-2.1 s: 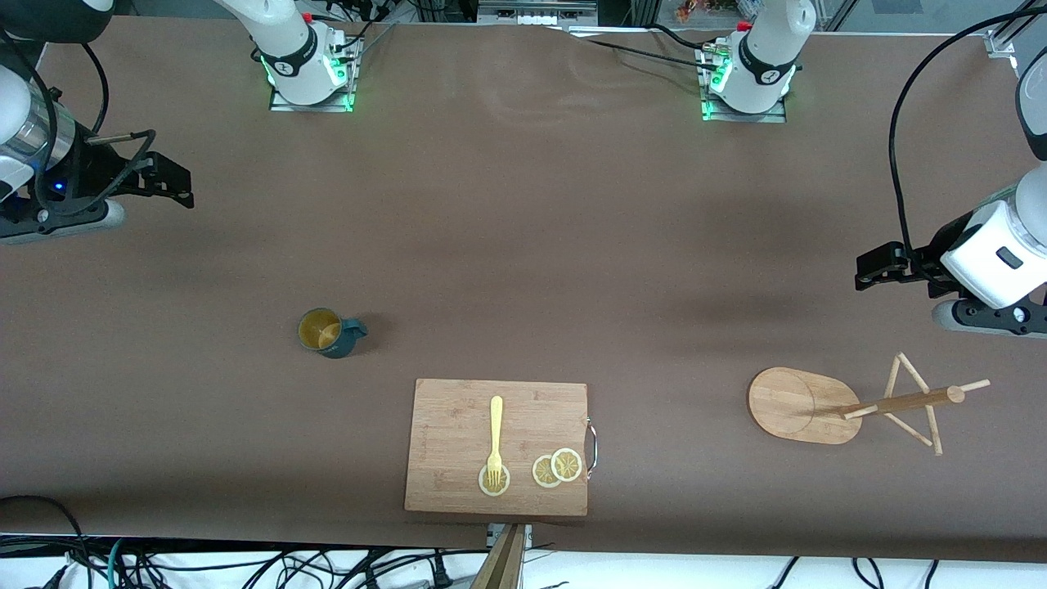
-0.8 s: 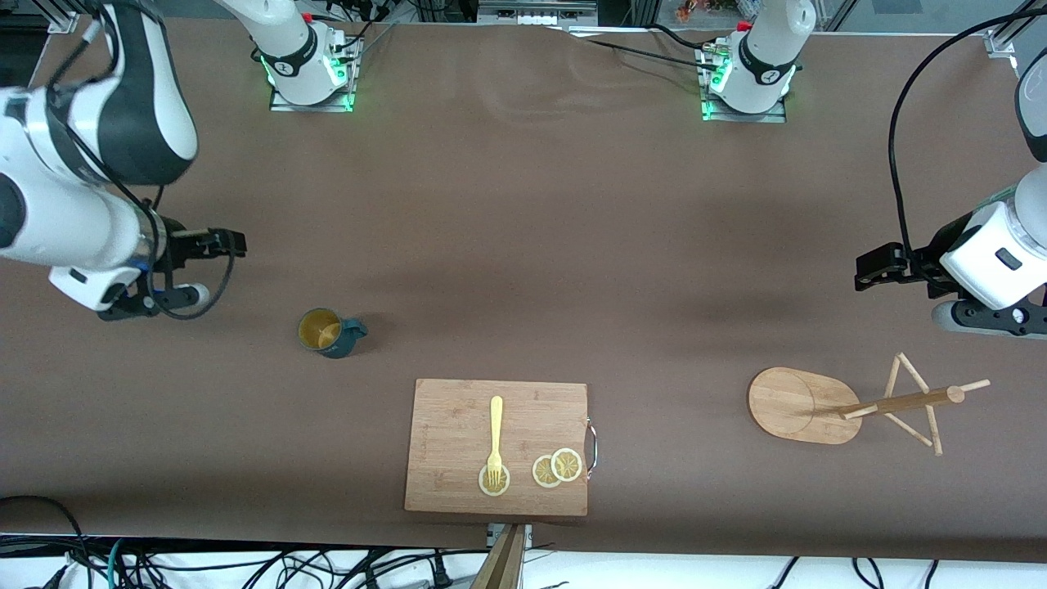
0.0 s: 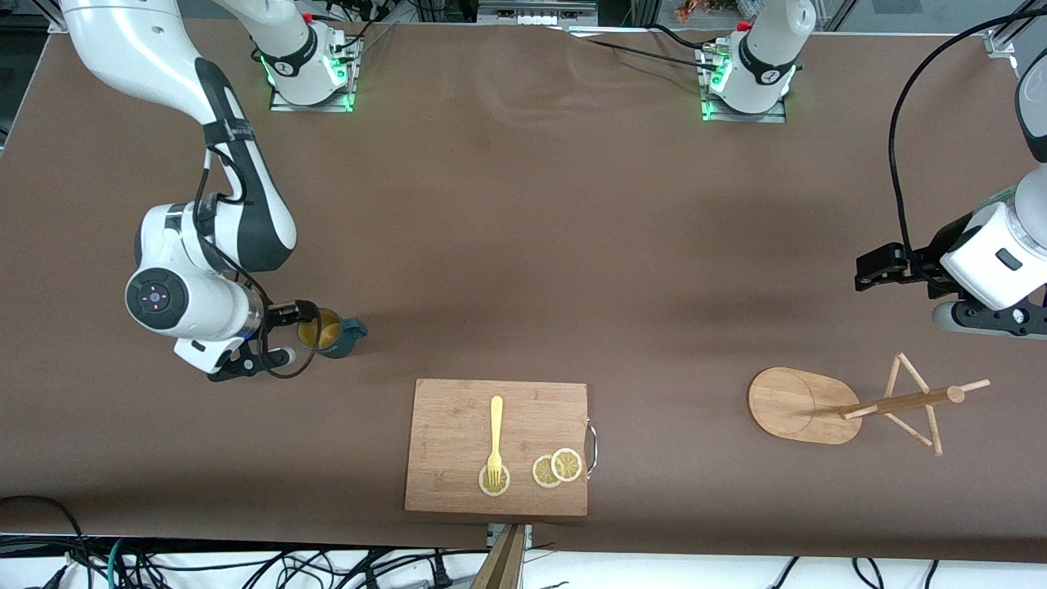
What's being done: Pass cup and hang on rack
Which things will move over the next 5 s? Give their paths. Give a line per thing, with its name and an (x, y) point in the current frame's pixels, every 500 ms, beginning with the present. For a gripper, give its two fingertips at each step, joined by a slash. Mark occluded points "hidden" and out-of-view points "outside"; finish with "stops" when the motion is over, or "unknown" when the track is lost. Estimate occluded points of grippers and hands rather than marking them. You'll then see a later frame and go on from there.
teal mug with yellow inside: (329, 334) (329, 334) (395, 324) (462, 313) (565, 283) (593, 276) stops
robot's left gripper: (858, 283)/(925, 290) (858, 283)/(925, 290) (858, 283)/(925, 290) (858, 283)/(924, 290) (859, 284)/(925, 291) (857, 284)/(924, 290) (824, 278)/(885, 288) (771, 266)/(824, 292) (724, 234)/(746, 284) (680, 239)/(677, 288) (648, 237)/(642, 279)
robot's right gripper: (260, 328)/(306, 317) (295, 335)/(324, 328) (324, 333)/(326, 332) (432, 313)/(434, 313) (547, 275)/(549, 275) (569, 268)/(578, 268) (538, 263)/(581, 267) (347, 282)/(402, 291) (224, 231)/(281, 238) (184, 211)/(242, 217) (139, 200)/(201, 203)

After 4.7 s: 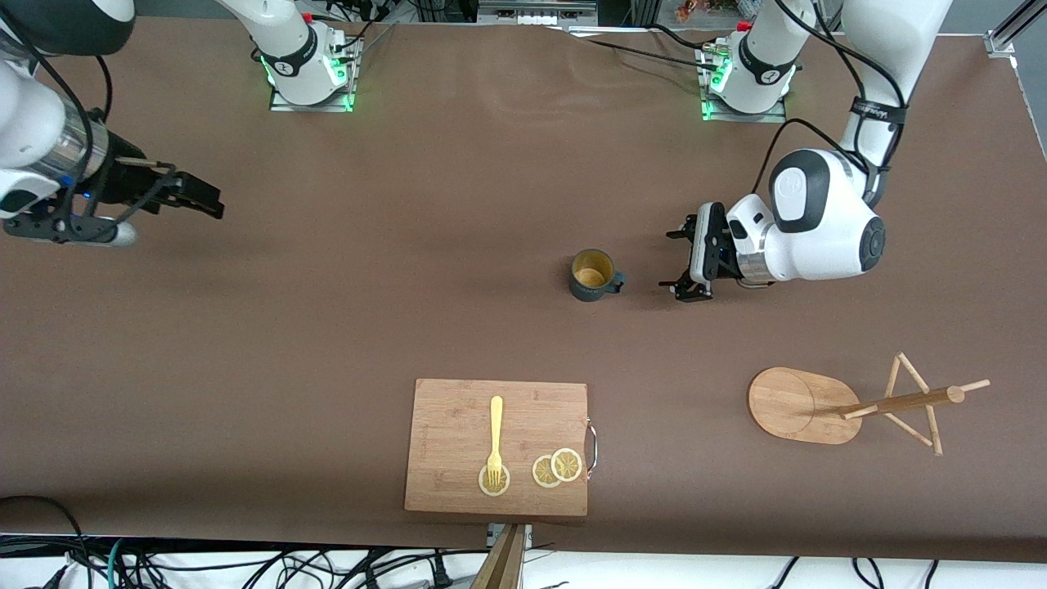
teal mug with yellow inside: (595, 275) (595, 275) (591, 275) (589, 273) (589, 273) (589, 273) (585, 272) (580, 268) (587, 276) (638, 279) (709, 283)
robot's left gripper: (668, 238)/(662, 284) (631, 240)/(628, 280) (620, 247)/(619, 285) (623, 250)/(623, 289) (621, 254)/(623, 293) (607, 254)/(609, 293) (599, 253)/(601, 291) (595, 268)/(595, 278) (600, 269)/(601, 279) (647, 265)/(647, 275) (720, 259)/(715, 266)
robot's right gripper: (161, 208)/(219, 213) (140, 199)/(202, 202) (124, 202)/(188, 205) (132, 217)/(196, 220) stops

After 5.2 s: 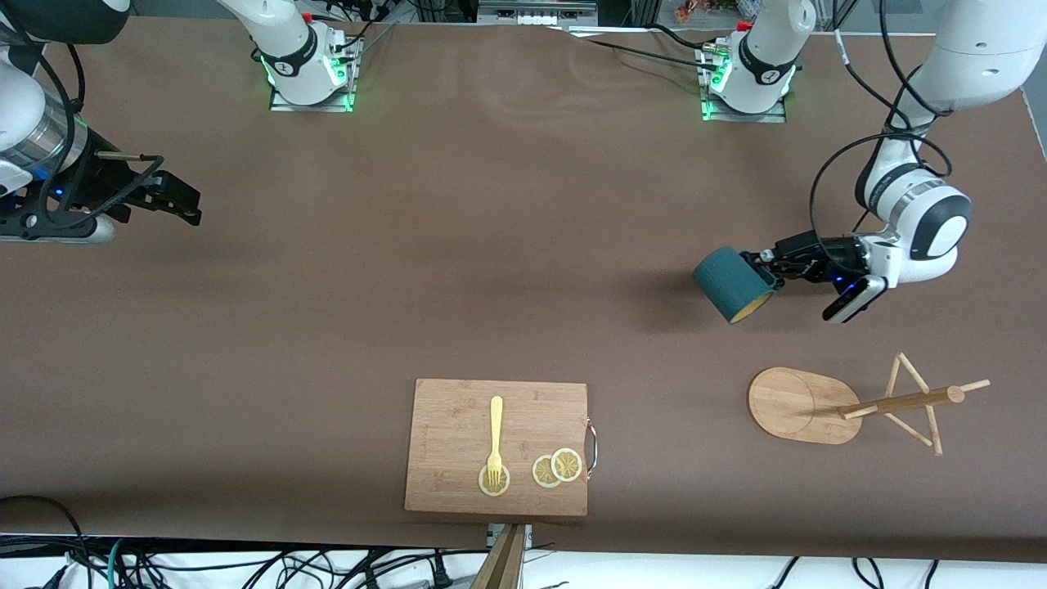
teal mug with yellow inside: (735, 285) (776, 294) (801, 302) (821, 312) (844, 322) (857, 329) (871, 337) (885, 347) (894, 357) (895, 364) (891, 366)
robot's left gripper: (743, 260)/(738, 267) (785, 266)/(778, 272) (808, 273)/(799, 278) (823, 282)/(813, 287) (850, 294)/(839, 299) (867, 301)/(856, 306) (873, 305)/(862, 310) (885, 317)/(873, 321) (896, 326)/(884, 329) (896, 334)/(884, 336) (905, 340)/(890, 342)

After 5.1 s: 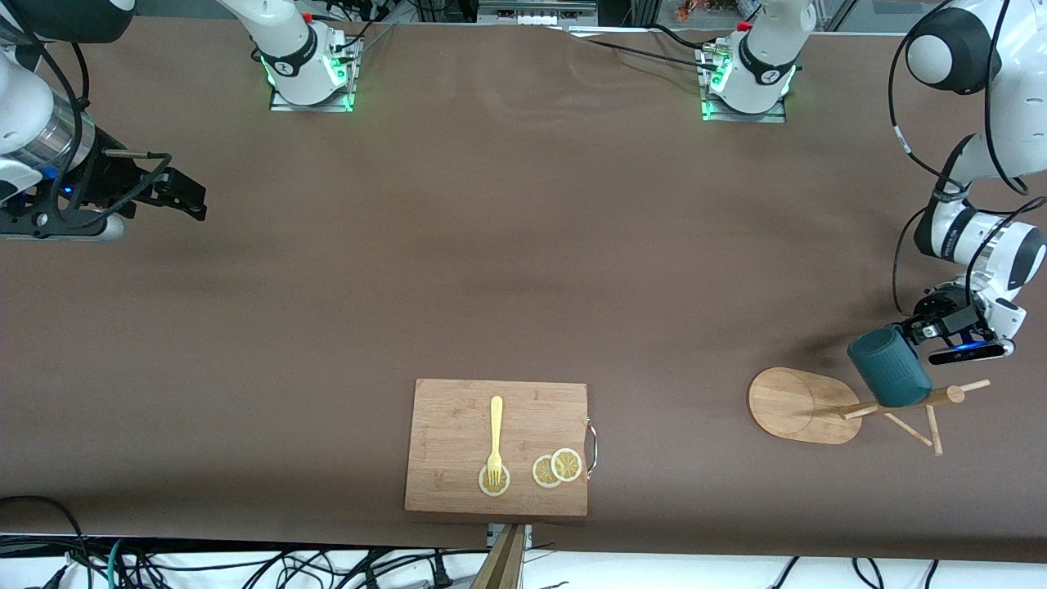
robot's left gripper: (910, 339)/(889, 343) (927, 320)/(874, 330) (906, 275)/(859, 281) (913, 219)/(872, 229) (940, 177)/(917, 194) (906, 206)/(931, 229) (888, 255)/(943, 281) (907, 234)/(974, 263) (856, 209)/(925, 218) (863, 194)/(931, 199) (862, 187)/(928, 194)

